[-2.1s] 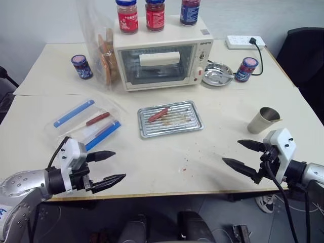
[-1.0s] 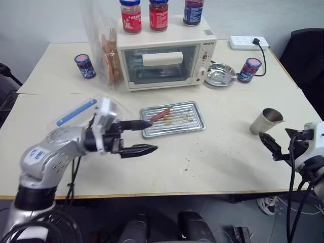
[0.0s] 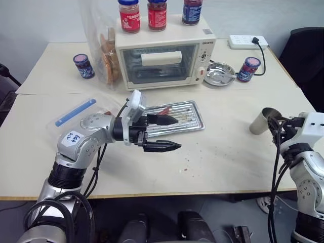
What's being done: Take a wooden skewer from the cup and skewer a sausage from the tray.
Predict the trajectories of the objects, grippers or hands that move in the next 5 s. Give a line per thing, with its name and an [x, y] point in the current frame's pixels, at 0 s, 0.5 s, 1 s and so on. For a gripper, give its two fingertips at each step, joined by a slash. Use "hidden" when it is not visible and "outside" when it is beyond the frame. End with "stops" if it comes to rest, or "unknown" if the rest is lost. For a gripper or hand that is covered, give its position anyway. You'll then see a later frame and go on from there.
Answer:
wooden skewer: [271, 124] [271, 118] [251, 103] [208, 103] [179, 105] [174, 102] [173, 98] [150, 94] [102, 116] [99, 115] [106, 113]
red sausage: [160, 114] [160, 114] [160, 114] [161, 114] [161, 114] [161, 114] [161, 114] [157, 114] [155, 114] [151, 115] [149, 115]
left gripper: [179, 121]/[182, 145] [178, 117]/[181, 141] [172, 111]/[177, 135] [168, 104]/[176, 127] [172, 99]/[179, 116] [177, 98]/[181, 107] [175, 96]/[177, 100] [145, 96]/[148, 99] [100, 116]/[103, 120] [98, 115]/[101, 118] [105, 112]/[108, 116]
right gripper: [269, 117]/[277, 118] [282, 109]/[286, 107] [269, 93]/[271, 90] [227, 90]/[227, 87] [197, 91]/[199, 88] [192, 88]/[194, 85] [193, 89]/[194, 85] [187, 96]/[189, 89] [161, 113]/[165, 98] [151, 122]/[153, 109] [151, 121]/[153, 109]

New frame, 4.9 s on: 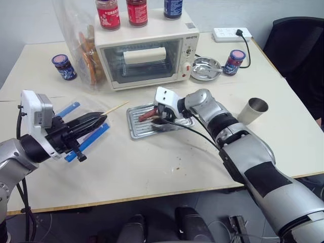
wooden skewer: [105, 113] [107, 112] [109, 108] [116, 109] [126, 111] [137, 122] [145, 129] [148, 128] [148, 128] [149, 128] [150, 129]
red sausage: [148, 115] [150, 115] [149, 115] [159, 115] [170, 116] [196, 131] [196, 133] [194, 133] stops
left gripper: [105, 112]/[107, 116] [106, 111]/[108, 114] [107, 107]/[110, 111] [113, 109]/[115, 113] [121, 111]/[123, 115] [134, 120]/[134, 124] [141, 127]/[141, 131] [144, 126]/[143, 130] stops
right gripper: [151, 121]/[154, 108] [150, 119]/[152, 112] [153, 118]/[154, 114] [162, 118]/[163, 114] [173, 119]/[175, 114] [199, 135]/[201, 128] [199, 138]/[201, 130] [197, 138]/[199, 130] stops

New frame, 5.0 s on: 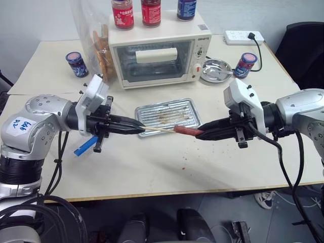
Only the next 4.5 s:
wooden skewer: [150, 129] [148, 127] [148, 125] [152, 125] [159, 125] [160, 125] [153, 127] [127, 129] [101, 132] [86, 134]
red sausage: [193, 132] [193, 132] [193, 133] [190, 131] [183, 130] [182, 130] [175, 127] [144, 126] [114, 126] [96, 126]
left gripper: [145, 127]/[145, 131] [143, 125]/[143, 129] [144, 123]/[144, 127] [147, 123]/[147, 128] [156, 123]/[155, 128] [156, 123]/[156, 128] [148, 124]/[148, 129] [118, 124]/[120, 128] [87, 125]/[93, 127] [57, 127]/[68, 129]
right gripper: [195, 137]/[197, 129] [195, 137]/[197, 129] [195, 138]/[197, 130] [192, 136]/[195, 128] [185, 135]/[188, 126] [184, 135]/[187, 126] [188, 138]/[189, 117] [182, 130]/[185, 108] [177, 123]/[180, 99] [177, 118]/[181, 94]

